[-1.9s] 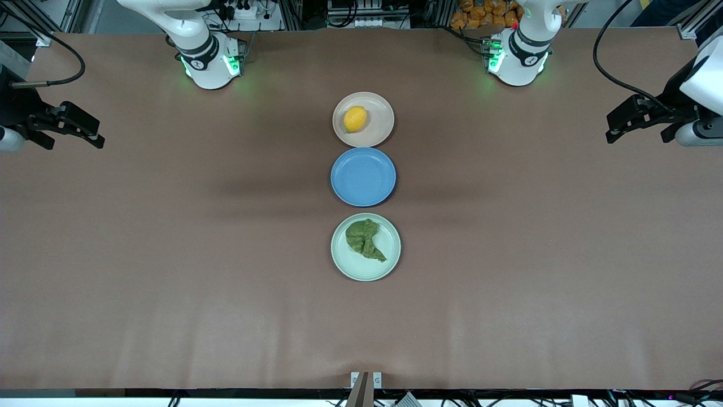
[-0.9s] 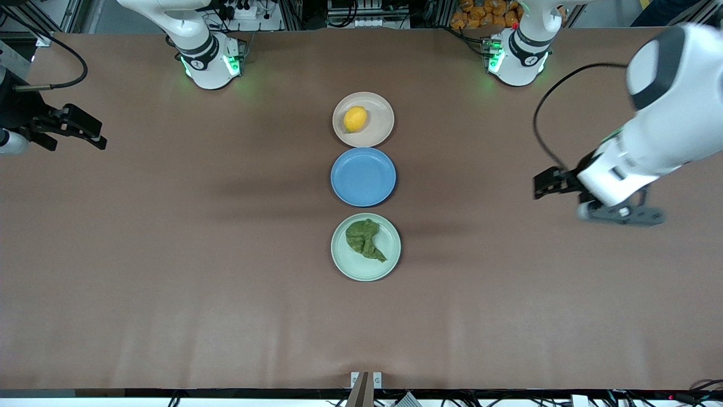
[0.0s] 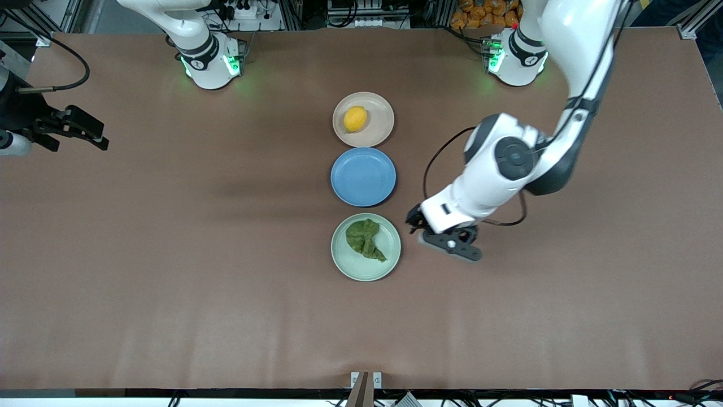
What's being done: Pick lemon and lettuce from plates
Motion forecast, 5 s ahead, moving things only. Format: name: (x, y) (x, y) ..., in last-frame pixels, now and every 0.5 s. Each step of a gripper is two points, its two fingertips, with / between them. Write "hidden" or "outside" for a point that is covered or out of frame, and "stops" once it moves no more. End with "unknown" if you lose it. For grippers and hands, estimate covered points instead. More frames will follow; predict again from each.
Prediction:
green lettuce leaf: (365, 240) (365, 240) (365, 240) (365, 240) (365, 240) (365, 240) (365, 240) (377, 248) (436, 255) (500, 259) (531, 247)
robot's left gripper: (411, 232)/(444, 245) (382, 234)/(410, 249) (362, 226)/(381, 240) (365, 228)/(384, 241) (367, 230)/(383, 242) (362, 229)/(378, 239) (362, 228)/(371, 234) (378, 242)/(379, 243) (434, 250)/(435, 250) (503, 246)/(504, 247) (534, 236)/(535, 236)
robot's right gripper: (60, 147)/(106, 146) (61, 148)/(107, 147) (62, 148)/(108, 147) (68, 150)/(112, 148) (75, 153)/(118, 152) (87, 157)/(129, 156) (117, 162)/(154, 161) (146, 164)/(179, 162) (165, 161)/(197, 158) (185, 155)/(217, 154) (219, 141)/(253, 144)

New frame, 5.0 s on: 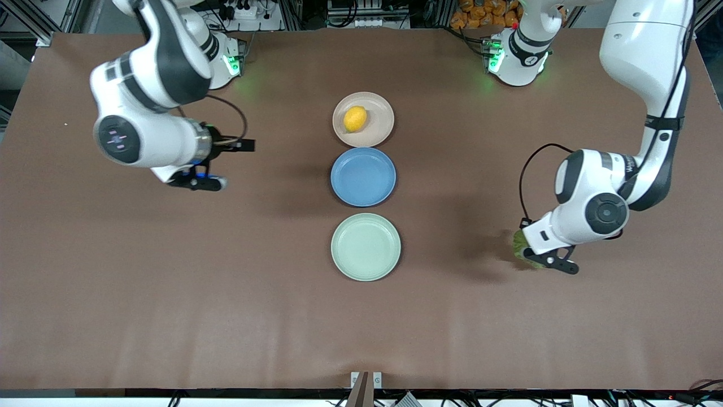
yellow lemon: (356, 119) (356, 119) (356, 119) (356, 119) (356, 119) (356, 119) (356, 119) (356, 119) (356, 119) (343, 130) (318, 151)
robot's left gripper: (533, 236)/(534, 236) (537, 229)/(538, 230) (528, 228)/(547, 234) (544, 233)/(578, 242) (579, 234)/(619, 242) (601, 224)/(644, 229) (615, 214)/(661, 219) (622, 201)/(669, 202) (627, 180)/(677, 180) (625, 173)/(674, 172) (631, 165)/(681, 164)
robot's right gripper: (217, 142)/(251, 144) (251, 131)/(285, 137) (284, 120)/(317, 125) (313, 114)/(344, 123) (338, 111)/(366, 122) (341, 115)/(367, 125) (338, 111)/(364, 120) (339, 112)/(365, 119) (346, 113)/(364, 118) (345, 112)/(364, 118) (328, 133)/(348, 138)

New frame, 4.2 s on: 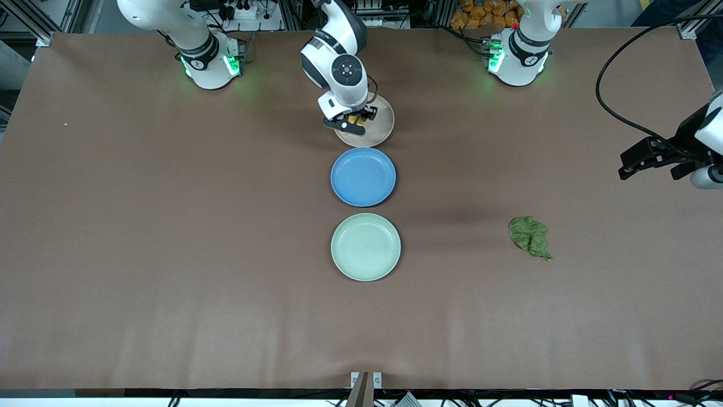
yellow lemon: (356, 119) (331, 140) (306, 161) (274, 184) (218, 210) (181, 227) (165, 239) stops
robot's left gripper: (623, 176)/(671, 176) (632, 167)/(682, 167) (631, 164)/(680, 164) (631, 164)/(681, 163) (628, 161)/(677, 159) stops
robot's right gripper: (346, 113)/(365, 118) (339, 119)/(359, 125) (312, 146)/(332, 151) (266, 177)/(287, 180) (206, 205)/(227, 203) (169, 223)/(191, 218) (147, 241)/(168, 234) (151, 237)/(171, 229) (150, 238)/(177, 226) (141, 242)/(170, 230) (135, 241)/(163, 230)

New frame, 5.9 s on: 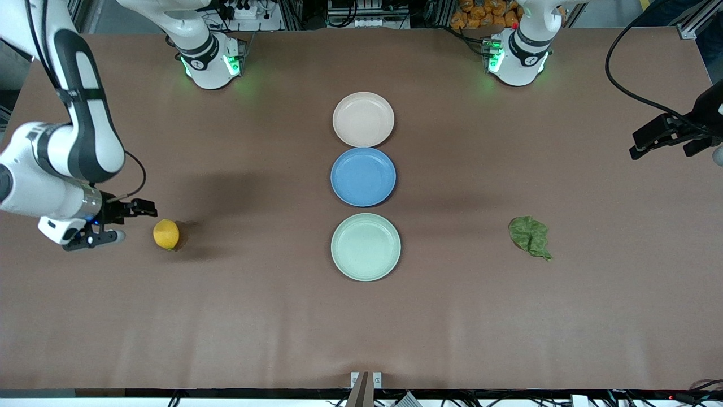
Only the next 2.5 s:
robot's right gripper: (123, 220)/(154, 213) (112, 192)/(144, 186) (89, 180)/(124, 174) (57, 172)/(99, 164) (50, 152)/(95, 147) (59, 149)/(103, 145)

